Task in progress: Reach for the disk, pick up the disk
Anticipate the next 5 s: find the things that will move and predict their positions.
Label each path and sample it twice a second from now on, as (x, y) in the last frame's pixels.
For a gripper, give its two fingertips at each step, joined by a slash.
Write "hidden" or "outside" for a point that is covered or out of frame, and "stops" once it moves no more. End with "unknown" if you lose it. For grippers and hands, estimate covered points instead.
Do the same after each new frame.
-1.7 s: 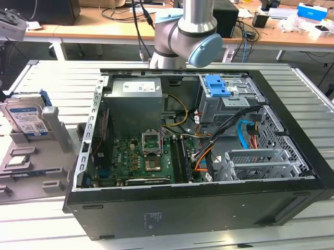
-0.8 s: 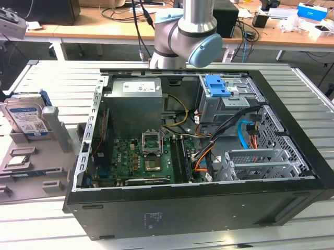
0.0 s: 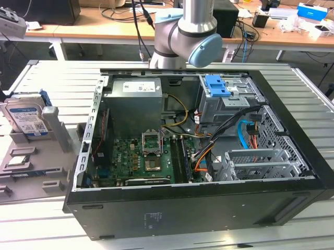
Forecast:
gripper: outside (1, 99)/outside (4, 95)/outside (6, 93)/outside (9, 88)/outside (13, 83)/(4, 94) (14, 83)/(5, 94) (15, 88)/(7, 98) (14, 90)/(6, 100) (14, 94)/(7, 105) (14, 98)/(8, 109)

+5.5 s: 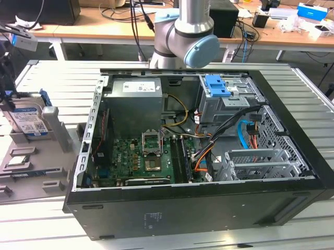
hard disk in blue caddy: (27, 116) (27, 115) (27, 115) (28, 115) (28, 115) (27, 114) (27, 113) (26, 109) (24, 105) (23, 101) (21, 97)
gripper: (16, 101)/(9, 111) (17, 103)/(11, 114) (17, 104)/(11, 114) (17, 105)/(12, 113) (17, 105)/(12, 113) (17, 105)/(12, 113) (16, 104)/(12, 111) (14, 99)/(9, 107) (12, 95)/(7, 103) (9, 90)/(4, 98) (7, 86)/(2, 94)

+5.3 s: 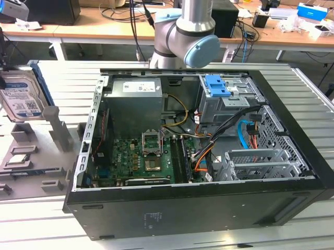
hard disk in blue caddy: (20, 94) (19, 90) (17, 86) (16, 82) (14, 77) (12, 73) (11, 68) (9, 63) (7, 58) (5, 53) (4, 48)
gripper: (5, 81)/outside (3, 78)/outside (1, 74)/outside outside outside outside outside outside outside outside outside

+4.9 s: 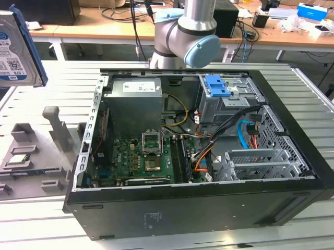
hard disk in blue caddy: (4, 49) (3, 45) (2, 40) (0, 36) (0, 34) (1, 34) (4, 34) (15, 34) (31, 34) (43, 34) (56, 34)
gripper: outside outside outside outside outside outside outside outside outside (23, 17)/(17, 23) (37, 17)/(32, 23)

